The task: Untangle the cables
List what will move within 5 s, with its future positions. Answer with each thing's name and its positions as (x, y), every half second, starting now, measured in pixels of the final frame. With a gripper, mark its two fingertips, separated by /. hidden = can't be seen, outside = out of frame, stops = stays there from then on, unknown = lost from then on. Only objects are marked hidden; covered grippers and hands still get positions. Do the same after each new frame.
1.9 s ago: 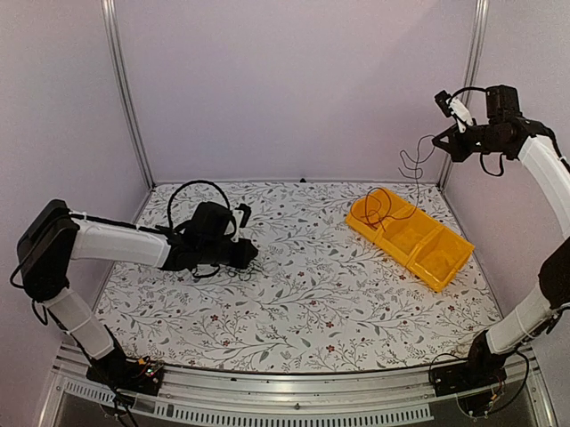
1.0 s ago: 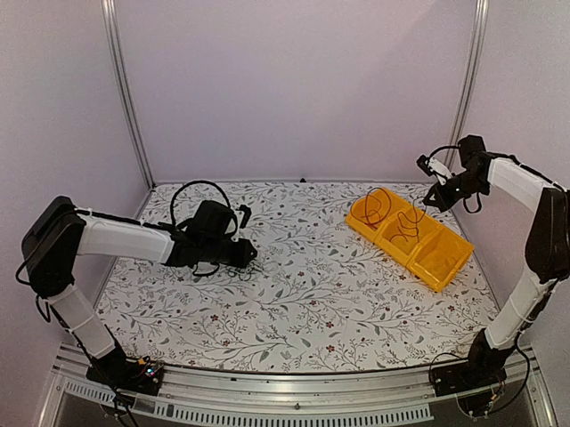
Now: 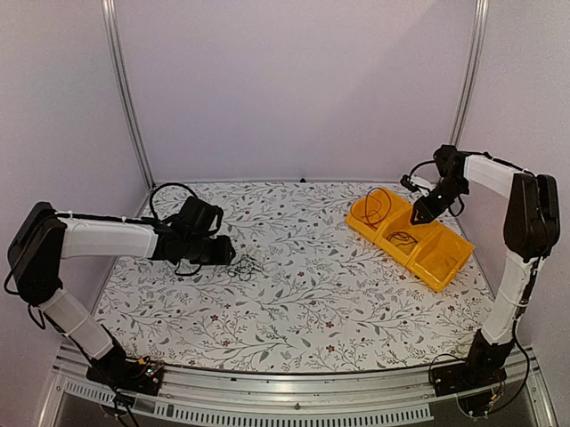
white cable: (248, 263) (248, 263) (248, 263) (248, 263) (248, 263) (250, 255) (247, 234) (246, 211) (229, 194) (188, 155) (194, 158)
robot's left gripper: (222, 254)/(234, 254) (226, 267)/(238, 265) (241, 277)/(249, 277) (239, 277)/(250, 278) (250, 282)/(251, 282) (248, 235)/(249, 235) (243, 183)/(244, 184) (235, 161)/(236, 161) (218, 121)/(219, 121) (172, 8)/(173, 8) (181, 27)/(182, 27)
robot's right gripper: (412, 223)/(418, 218) (417, 208)/(425, 202) (413, 209)/(421, 203) (411, 210)/(418, 205) (410, 209)/(417, 204) (390, 184)/(399, 171) (290, 178)/(294, 157) (254, 211)/(255, 191) (236, 214)/(236, 213) (242, 243)/(242, 243) (250, 253)/(251, 251)

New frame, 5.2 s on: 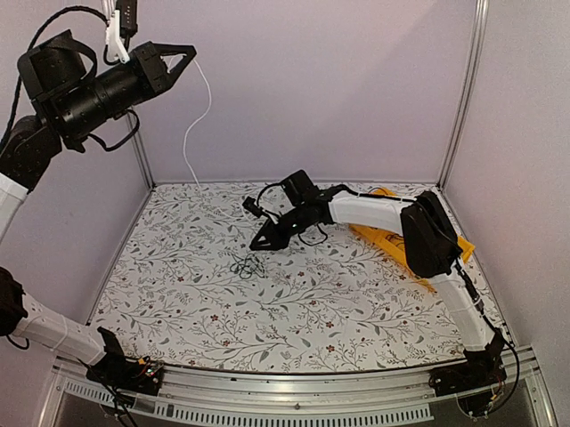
white cable: (204, 165) (218, 174) (235, 178) (238, 176) (237, 175) (237, 174) (237, 172) (238, 169) (239, 172) (239, 175) (323, 181)
robot's left gripper: (194, 52)/(195, 51) (217, 83)/(218, 83) (229, 80)/(230, 80) (239, 78)/(240, 78) (239, 77)/(239, 77) (236, 72)/(237, 72) (229, 65)/(230, 64) (230, 64)/(231, 64) (232, 67)/(233, 66) (228, 75)/(229, 75) (257, 150)/(274, 151)
robot's right gripper: (253, 247)/(256, 243) (274, 206)/(277, 195) (280, 232)/(283, 217) (278, 241)/(282, 230) (275, 248)/(276, 241) (275, 240)/(277, 231) (270, 260)/(269, 250) (268, 265)/(265, 255) (257, 254)/(255, 244) (266, 246)/(266, 246) (362, 186)/(362, 186)

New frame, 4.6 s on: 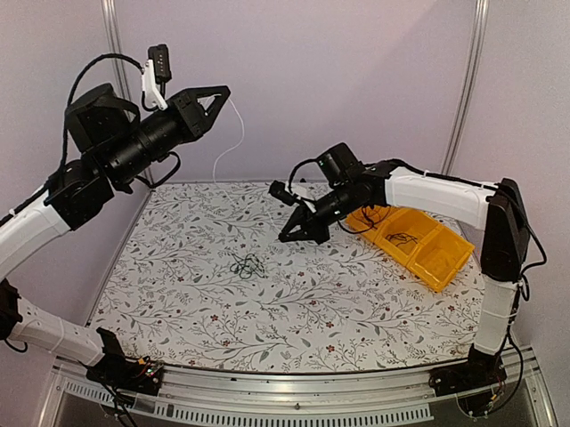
thin black cable: (402, 238) (402, 238) (402, 238) (402, 238) (402, 238) (402, 238) (402, 238) (406, 242) (411, 246) stops
white cable: (239, 176) (355, 182) (432, 189) (449, 196) (457, 212) (452, 229) (440, 240) (432, 253) (434, 261) (437, 263) (440, 264)
yellow three-compartment bin: (409, 238) (409, 238) (409, 238) (409, 238) (409, 238) (409, 238) (409, 238) (413, 242) (418, 246) stops
dark red cable: (372, 207) (372, 207) (372, 207) (372, 207) (372, 207) (372, 207) (372, 207) (377, 211) (381, 214) stops
robot's left gripper: (224, 93)/(229, 91) (268, 160)/(285, 163) (288, 170)/(303, 173) (282, 166)/(296, 168) (280, 173)/(294, 175) (279, 175)/(293, 176) (276, 179)/(289, 179) (273, 180)/(287, 181) (273, 181)/(287, 182) (274, 184)/(288, 184) (268, 185)/(282, 185)
robot's right gripper: (283, 237)/(283, 237) (392, 177)/(393, 176) (461, 182)/(461, 182) (479, 175)/(479, 175) (485, 197)/(485, 196) (477, 219)/(477, 219) (460, 230)/(460, 229) (449, 258)/(449, 258) (452, 253)/(459, 246) (435, 229)/(442, 223) (428, 241)/(434, 238)

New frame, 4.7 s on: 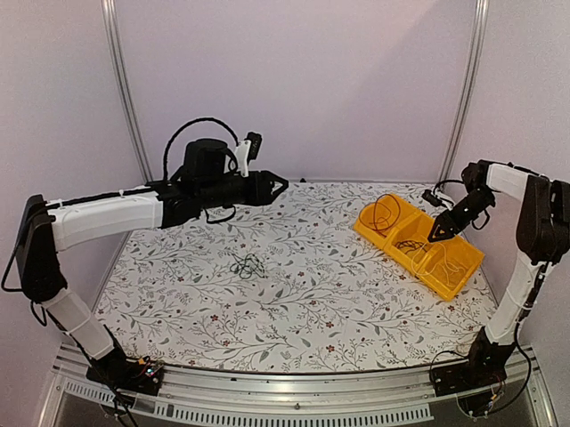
white cable: (438, 264) (441, 264) (443, 264) (448, 265) stops
white cable: (248, 261) (248, 261) (248, 261) (248, 261) (248, 261) (248, 261) (248, 261) (248, 261) (249, 260) (258, 246) (259, 224)
dark tangled cable: (248, 266) (248, 266) (248, 266) (248, 266) (248, 266) (248, 266) (248, 266) (248, 266) (248, 265) (256, 254) (258, 241)
robot's left gripper: (273, 184)/(286, 184) (268, 186)/(281, 186) (267, 188)/(280, 187) (268, 190)/(282, 189) (267, 191)/(280, 191) (247, 222)/(259, 221) (235, 241)/(248, 236) (251, 240)/(262, 233) (258, 242)/(263, 239) (265, 211)/(266, 210) (262, 169)/(262, 169)
robot's right gripper: (429, 240)/(436, 236) (427, 243)/(432, 241) (429, 244)/(429, 244) (451, 246)/(451, 246) (450, 253)/(450, 253) (449, 251)/(456, 244) (432, 222)/(439, 215) (427, 219)/(435, 211) (427, 219)/(435, 211) (408, 171)/(423, 158) (304, 185)/(312, 169)

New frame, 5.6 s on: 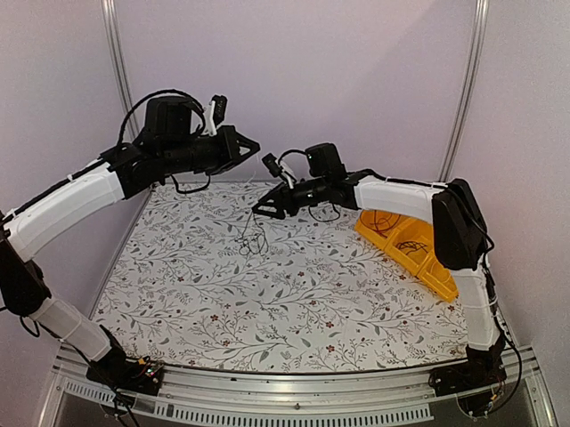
white cable: (253, 213) (247, 207) (240, 178) (259, 187) (263, 184) (267, 181) (271, 178) (269, 187) (266, 197) (270, 196) (259, 182)
dark tangled cable: (253, 238) (254, 268) (250, 269) (264, 246) (272, 247) (279, 248) (286, 250) (278, 264) (270, 278) (270, 272) (274, 264)
robot's left gripper: (257, 148)/(258, 148) (249, 125)/(250, 124) (240, 64)/(241, 63) (252, 84)/(252, 84) (250, 58)/(250, 58) (249, 23)/(250, 22) (263, 54)/(264, 53) (262, 91)/(263, 90) (260, 91)/(260, 90) (258, 87)/(259, 86) (253, 72)/(254, 71)
robot's right gripper: (252, 212)/(259, 205) (242, 231)/(242, 231) (257, 247)/(258, 247) (269, 229)/(273, 213) (252, 227)/(264, 212) (251, 238)/(251, 238) (275, 242)/(284, 235) (285, 241)/(292, 230) (272, 254)/(277, 241) (292, 263)/(297, 248) (255, 259)/(262, 246)

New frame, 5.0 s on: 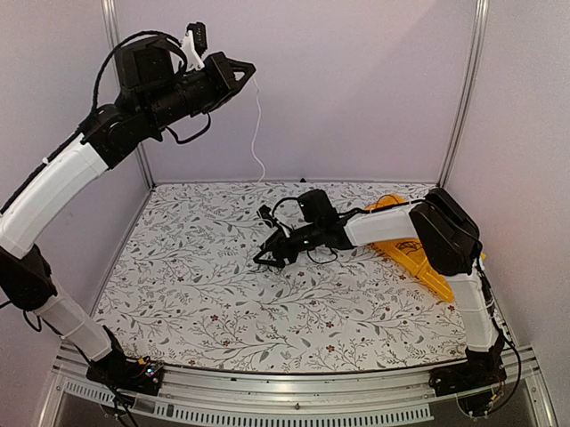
white cable: (258, 181) (238, 184) (217, 187) (203, 223) (210, 285) (200, 278) (192, 280) (192, 278) (189, 260) (207, 231) (236, 210)
robot's left gripper: (252, 70)/(253, 69) outside (233, 5)/(235, 4) (225, 117)/(226, 116) (200, 237)/(201, 236) (192, 222)/(192, 221) (188, 226)/(189, 225) (189, 225)/(189, 224) (169, 206)/(170, 205) (106, 182)/(107, 181) (112, 177)/(113, 176)
robot's right gripper: (255, 261)/(262, 250) (258, 270)/(262, 267) (272, 260)/(279, 252) (293, 231)/(298, 217) (269, 264)/(270, 247) (227, 321)/(226, 303) (213, 337)/(216, 323) (195, 343)/(197, 331) (221, 326)/(222, 326) (310, 252)/(310, 251) (349, 231)/(349, 231)

